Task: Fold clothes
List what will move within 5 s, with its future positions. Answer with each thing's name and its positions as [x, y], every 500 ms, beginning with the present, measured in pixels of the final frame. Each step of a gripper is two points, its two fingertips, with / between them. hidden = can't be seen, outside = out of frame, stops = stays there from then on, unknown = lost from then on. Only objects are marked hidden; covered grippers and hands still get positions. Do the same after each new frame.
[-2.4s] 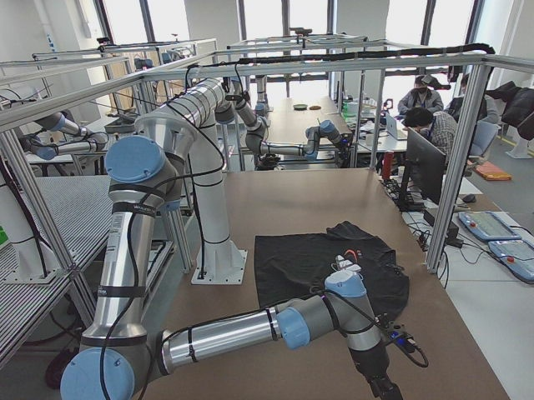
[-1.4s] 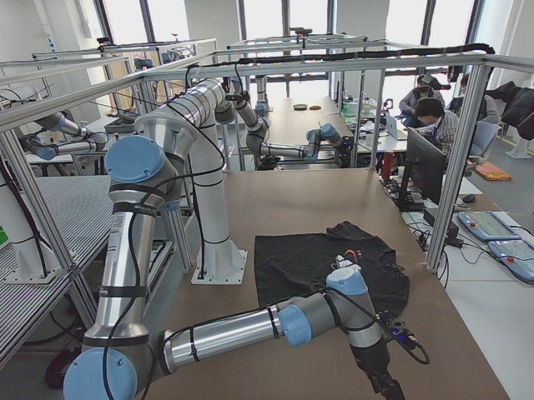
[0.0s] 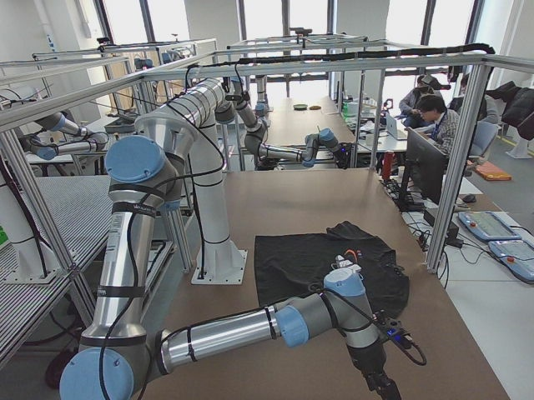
left gripper: [349, 171]/[351, 169] [354, 186]/[357, 184] [358, 198]/[362, 196] [362, 204]/[366, 203] [366, 211]/[370, 209] [370, 212]/[374, 211] stops
right gripper: [392, 398]/[400, 398] [408, 398]/[416, 398] [413, 393]/[421, 393] [398, 375]/[406, 373] [384, 357]/[391, 354] [380, 350]/[387, 349] [374, 346]/[381, 344] [372, 342]/[378, 339] [371, 336]/[375, 335] [372, 315]/[375, 313] [373, 292]/[375, 290]

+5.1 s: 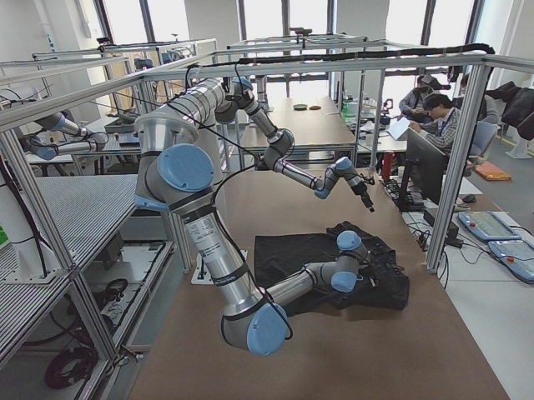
left gripper: [370, 212]/[375, 211] [370, 213]/[375, 211] [370, 213]/[375, 212] [370, 215]/[374, 212] [364, 217]/[368, 214] [355, 220]/[359, 218] [343, 226]/[348, 224] [343, 226]/[348, 224] [344, 226]/[349, 224] [345, 227]/[349, 225] [350, 223]/[352, 222]
right gripper: [373, 287]/[375, 285] [370, 275]/[372, 274] [368, 265]/[370, 263] [372, 266]/[374, 265] [376, 270]/[379, 269] [380, 275]/[383, 273] [380, 277]/[382, 275] stops

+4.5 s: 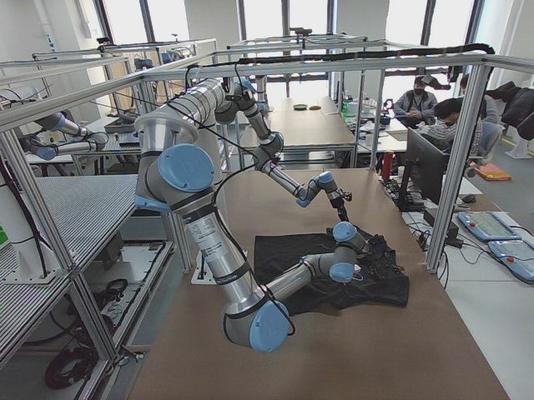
left gripper: [345, 227]/[349, 225] [350, 222]/[352, 222] [352, 220]/[354, 219] [354, 221]/[357, 220] [360, 229]/[362, 228] [368, 240]/[371, 239] [368, 241]/[371, 240] [367, 242]/[371, 241] [361, 239]/[365, 237] [344, 226]/[348, 225] [331, 219]/[336, 217]
right gripper: [376, 277]/[381, 275] [376, 277]/[381, 275] [376, 277]/[381, 275] [376, 278]/[381, 276] [376, 280]/[381, 278] [376, 283]/[381, 280] [376, 284]/[381, 282] [376, 286]/[381, 283] [370, 286]/[375, 284] [354, 285]/[360, 283] [328, 303]/[334, 301]

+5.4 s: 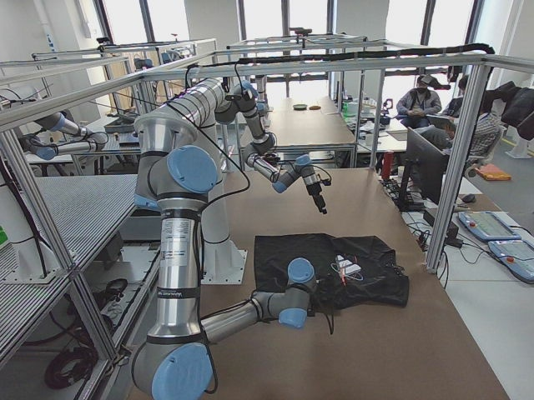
left gripper: [323, 214]/[327, 212] [312, 217]/[317, 216] [303, 220]/[308, 219] [302, 219]/[307, 219] [301, 219]/[306, 218] [300, 218]/[305, 217] [299, 219]/[304, 218] [297, 220]/[302, 219] [289, 223]/[294, 222] [271, 230]/[275, 229] [264, 234]/[268, 233]
right gripper: [309, 316]/[315, 315] [290, 317]/[297, 316] [273, 318]/[280, 317] [270, 319]/[277, 318] [267, 320]/[274, 319] [264, 320]/[270, 320] stops

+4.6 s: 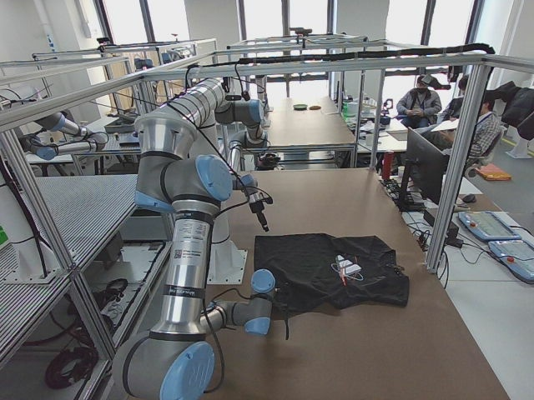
black printed T-shirt: [328, 272] [328, 272] [328, 272] [328, 272] [328, 272] [327, 270] [326, 269] [318, 266] [308, 264] [298, 262] [309, 265]
left gripper: [265, 232]/[270, 231] [263, 235]/[267, 234] [261, 237]/[265, 236] [259, 237]/[262, 235] [257, 236]/[260, 235] [260, 228]/[262, 228] [264, 218]/[266, 218] [261, 210]/[263, 210] [256, 202]/[259, 202] [251, 194]/[254, 194] [269, 200]/[271, 200]
right gripper: [263, 319]/[269, 318] [264, 319]/[268, 318] [264, 318]/[268, 317] [264, 317]/[267, 317] [264, 317]/[267, 316] [265, 309]/[268, 309] [267, 299]/[269, 299] [265, 294]/[267, 293] [262, 290]/[265, 289] [260, 286]/[262, 285] [282, 286]/[285, 285]

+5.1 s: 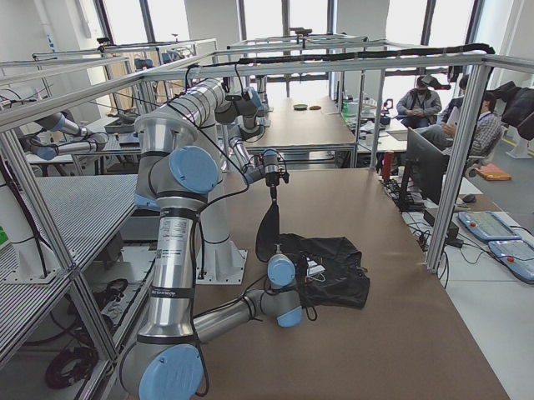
black printed T-shirt: [312, 266] [315, 266] [319, 266] [322, 267] [323, 267] [325, 267] [325, 268] [326, 268] [327, 268] [330, 268] [332, 267]
left gripper: [273, 202]/[275, 202] [286, 202]/[288, 202] [299, 203]/[301, 203] [312, 204]/[314, 203] [318, 207]/[321, 206] [325, 209]/[327, 208] [329, 212]/[331, 211] [333, 215]/[335, 214] [336, 216]/[338, 215] [339, 216]/[342, 214] [343, 215]/[345, 213]
right gripper: [288, 286]/[290, 285] [301, 284]/[303, 283] [314, 282]/[316, 281] [327, 280]/[329, 279] [333, 285]/[336, 284] [340, 291]/[342, 290] [346, 290]/[349, 289] [353, 289]/[355, 289] [357, 289]/[359, 288] [360, 290]/[362, 289] [363, 290]/[365, 289]

